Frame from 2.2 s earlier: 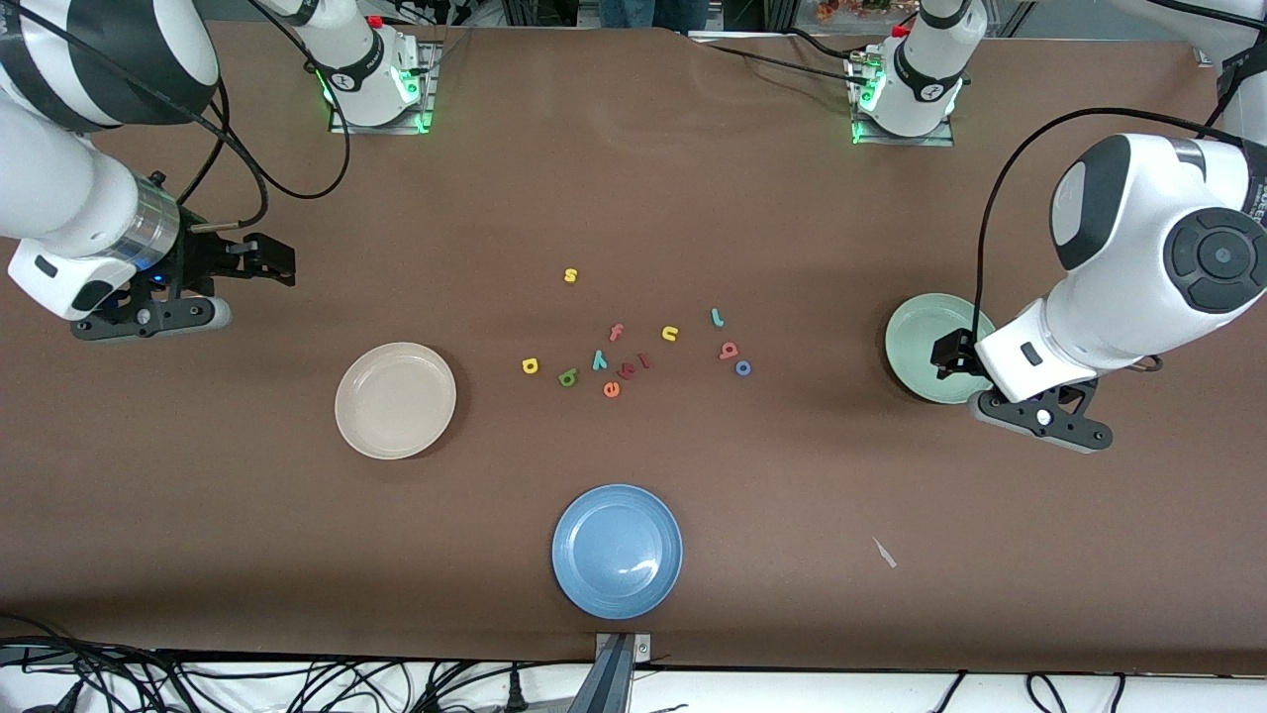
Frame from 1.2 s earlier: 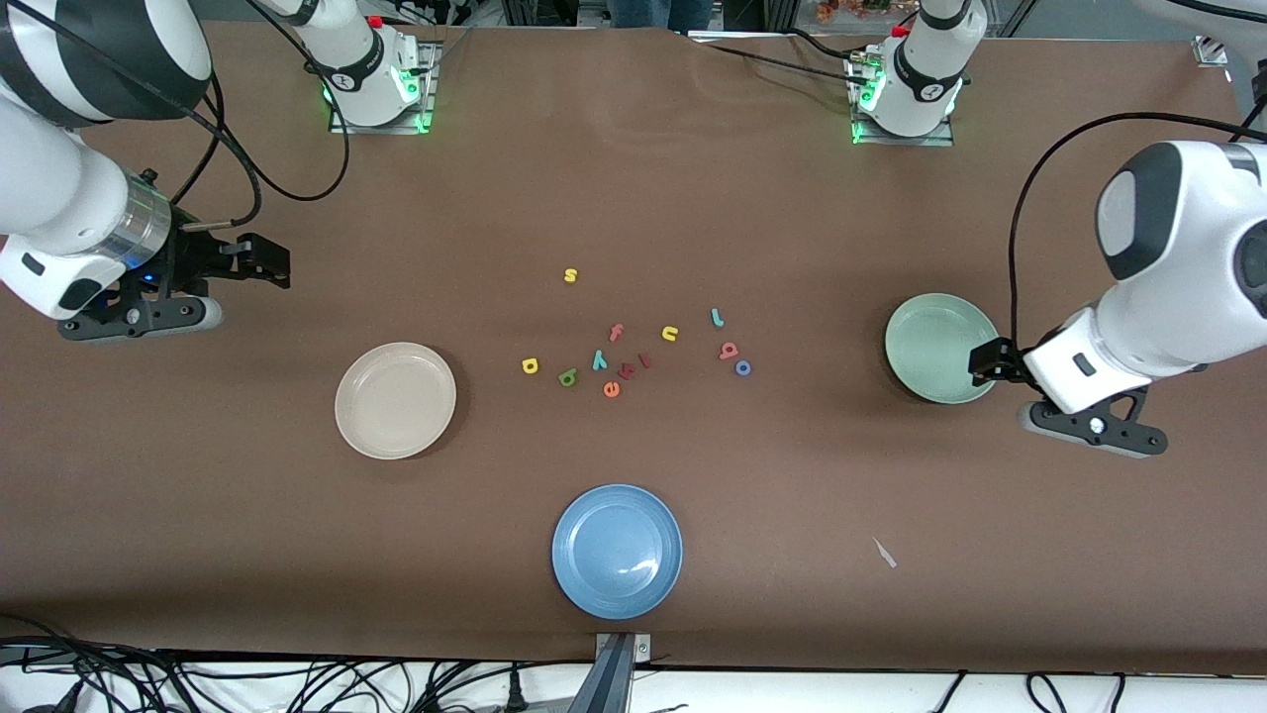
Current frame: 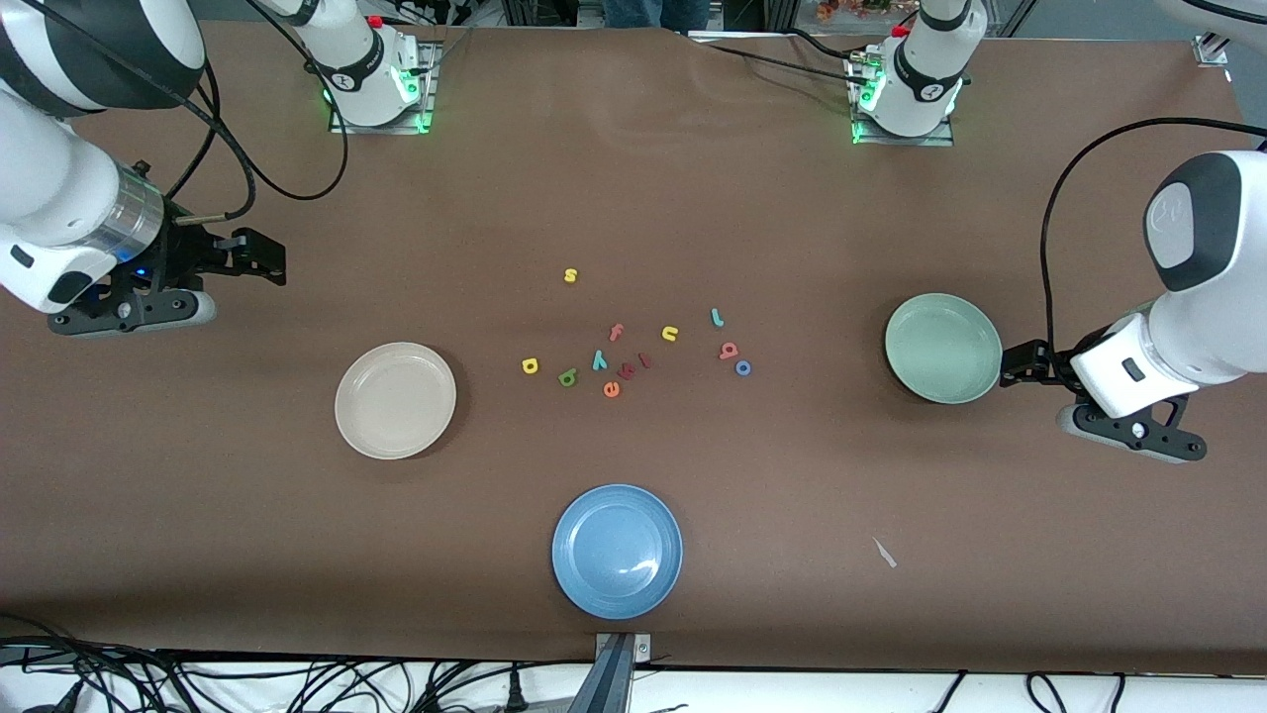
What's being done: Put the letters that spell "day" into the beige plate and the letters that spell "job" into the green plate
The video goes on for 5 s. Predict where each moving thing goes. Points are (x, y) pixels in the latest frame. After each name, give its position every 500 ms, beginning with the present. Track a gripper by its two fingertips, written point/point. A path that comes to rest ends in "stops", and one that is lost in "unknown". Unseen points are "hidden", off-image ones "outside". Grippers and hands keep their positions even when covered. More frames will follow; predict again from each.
robot's left gripper: (1005, 380)/(1075, 400) (999, 379)/(1068, 400) (996, 380)/(1065, 400) (994, 379)/(1062, 399) (993, 378)/(1061, 398) (992, 378)/(1060, 398) (988, 378)/(1056, 398) (976, 378)/(1043, 398) (974, 378)/(1041, 398) (975, 379)/(1042, 397) (923, 371)/(985, 376)
robot's right gripper: (204, 288)/(279, 278) (204, 288)/(279, 278) (204, 288)/(279, 278) (199, 289)/(274, 279) (198, 292)/(273, 281) (205, 297)/(280, 286) (207, 298)/(281, 287) (209, 299)/(283, 289) (212, 302)/(286, 291) (218, 302)/(290, 292) (284, 316)/(352, 307)

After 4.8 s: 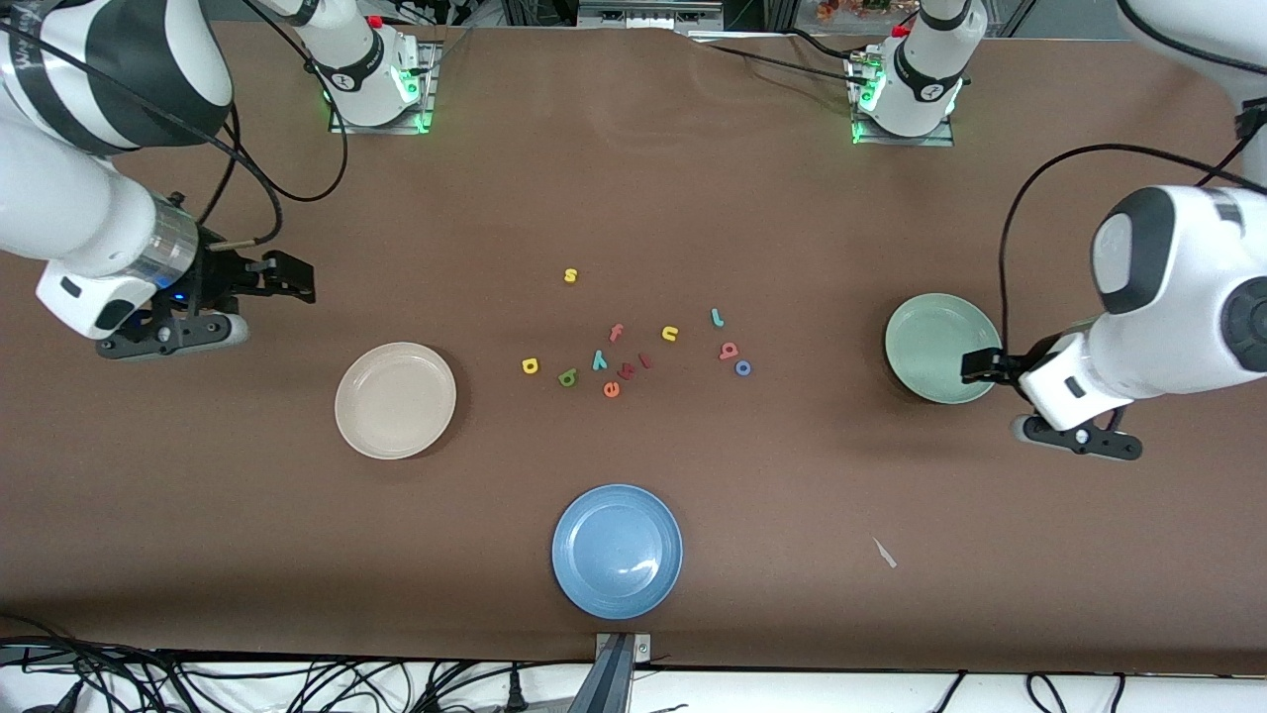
robot's left gripper: (967, 377)/(1033, 390) (884, 352)/(944, 352) (810, 312)/(868, 299) (743, 311)/(793, 293) (712, 315)/(756, 299) (707, 317)/(742, 304) (704, 319)/(731, 307) (715, 318)/(724, 314) (723, 316)/(727, 315) (842, 313)/(846, 312) (939, 339)/(944, 338)
robot's right gripper: (237, 307)/(308, 296) (368, 321)/(434, 315) (471, 306)/(534, 307) (493, 336)/(551, 340) (482, 372)/(537, 370) (499, 372)/(549, 358) (505, 374)/(553, 357) (507, 376)/(554, 359) (514, 378)/(549, 365) (513, 378)/(539, 369) (513, 378)/(534, 370)

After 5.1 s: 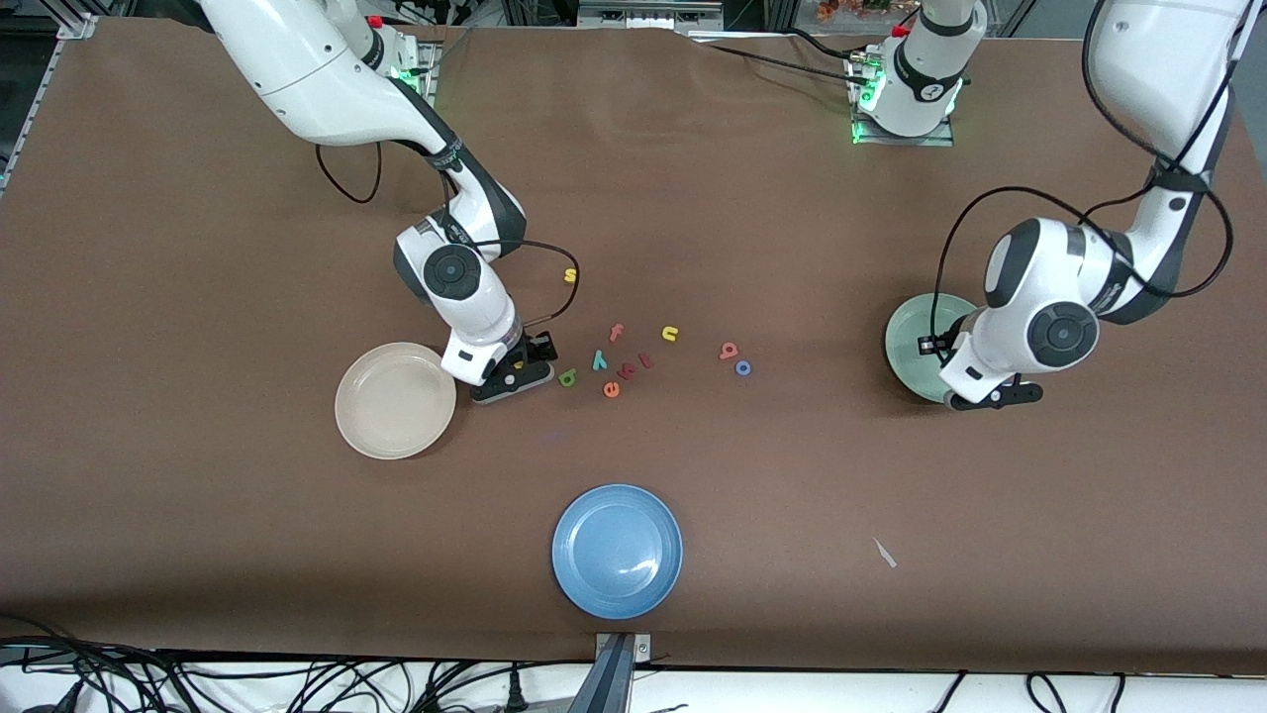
robot's left gripper: (940, 342)/(944, 342) (922, 350)/(948, 347) (842, 340)/(891, 326) (748, 339)/(790, 315) (714, 346)/(752, 324) (714, 358)/(749, 340) (719, 353)/(740, 343) (722, 354)/(738, 346) (783, 347)/(802, 340) (898, 337)/(918, 335) (960, 341)/(979, 341)
robot's right gripper: (513, 378)/(534, 370) (498, 378)/(516, 372) (449, 373)/(469, 366) (397, 385)/(421, 375) (401, 384)/(441, 369) (488, 374)/(531, 366) (535, 377)/(580, 377) (542, 381)/(584, 382) (548, 381)/(581, 381) (553, 382)/(575, 383) (554, 383)/(570, 384)

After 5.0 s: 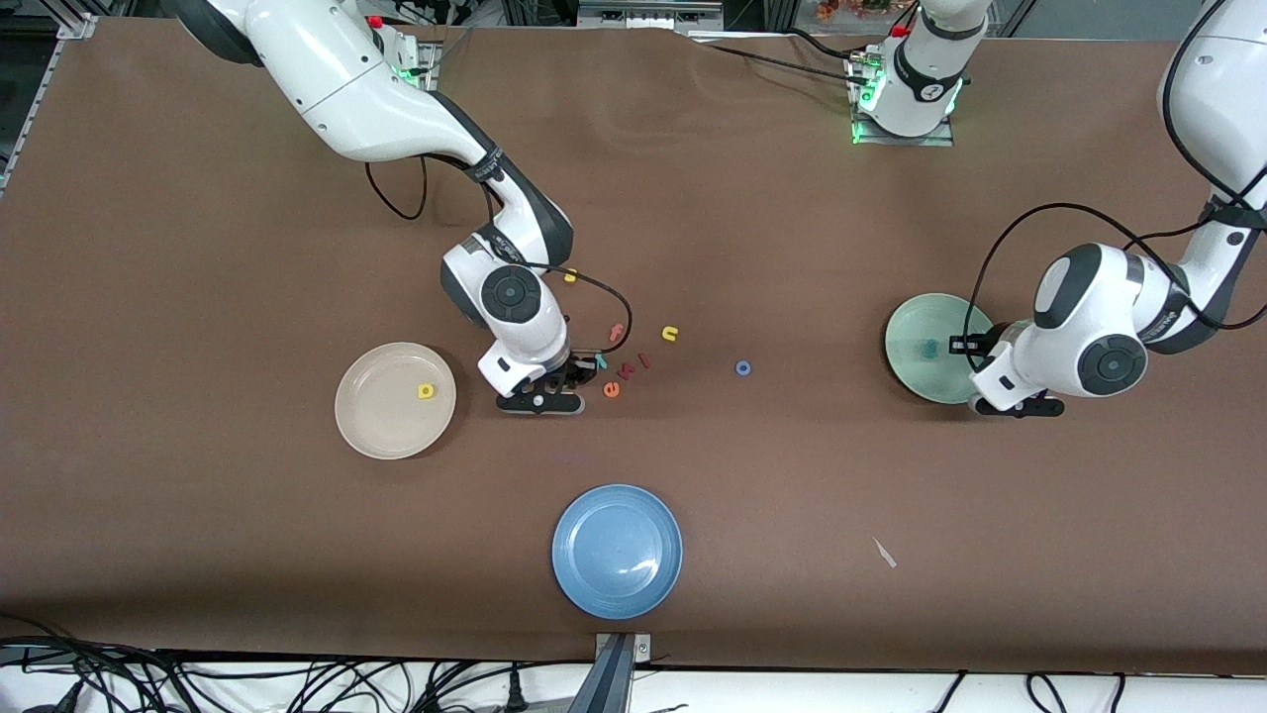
robot's left gripper: (960, 341)/(979, 341) (946, 346)/(981, 346) (873, 356)/(925, 341) (751, 357)/(798, 333) (729, 368)/(769, 346) (725, 370)/(759, 350) (734, 367)/(746, 360) (745, 365)/(757, 359) (836, 328)/(850, 324) (916, 301)/(930, 300) (939, 309)/(952, 309)
robot's right gripper: (554, 383)/(571, 384) (504, 380)/(521, 380) (406, 384)/(424, 379) (365, 393)/(388, 384) (368, 391)/(410, 379) (478, 366)/(520, 365) (542, 351)/(582, 354) (570, 344)/(612, 347) (571, 352)/(613, 353) (575, 356)/(614, 356) (584, 359)/(608, 359)

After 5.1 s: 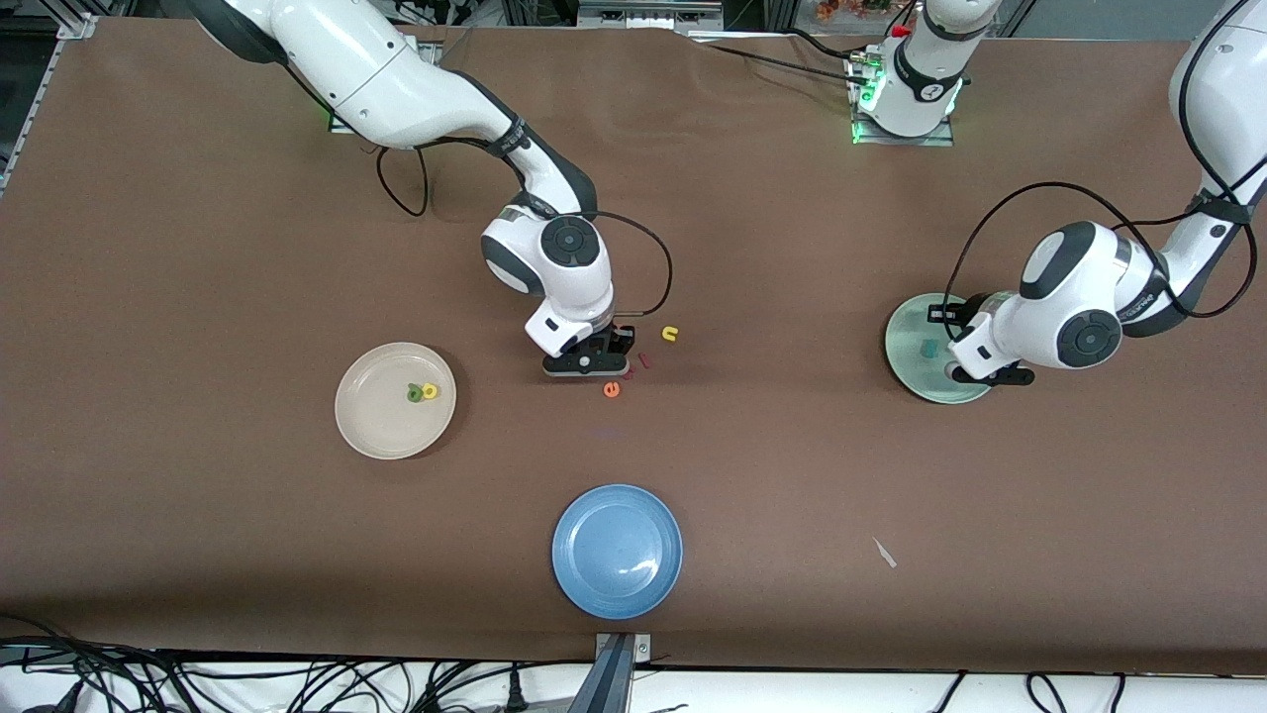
robot's left gripper: (938, 309)/(953, 309) (939, 313)/(991, 314) (979, 310)/(1046, 310) (982, 324)/(1055, 327) (1010, 329)/(1082, 328) (1000, 354)/(1070, 352) (1008, 339)/(1081, 340) (1014, 331)/(1087, 337) stops
robot's right gripper: (584, 360)/(608, 359) (586, 364)/(596, 364) (548, 373)/(558, 372) (441, 366)/(451, 363) (354, 374)/(364, 371) (325, 387)/(371, 371) (234, 356)/(300, 348) (84, 293)/(145, 304) (126, 283)/(193, 295) (144, 267)/(218, 275) (139, 269)/(215, 269)

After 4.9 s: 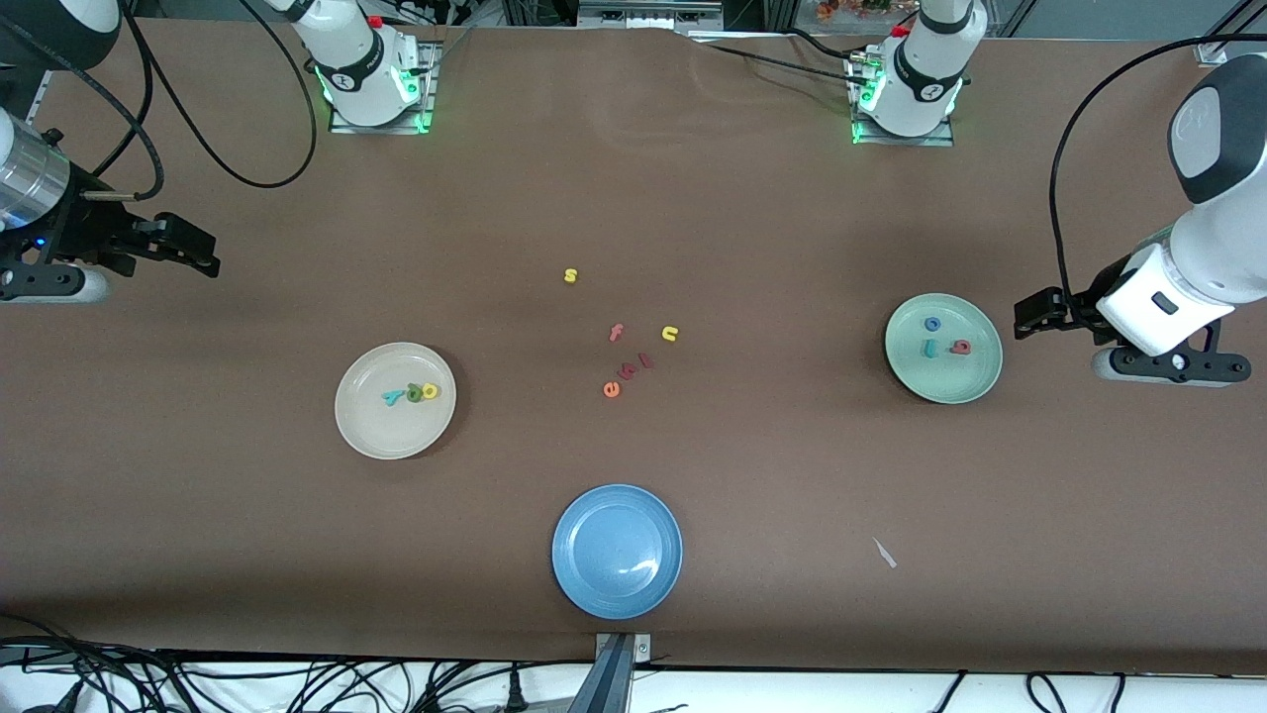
robot's right gripper: (137, 270)/(214, 270) (153, 262)/(228, 261) (156, 261)/(230, 260) (159, 262)/(233, 261) (155, 265)/(226, 264) (154, 253)/(225, 253) (162, 264)/(232, 264) (168, 265)/(237, 265) (155, 271)/(227, 271) (147, 282)/(220, 281) (144, 283)/(218, 281)

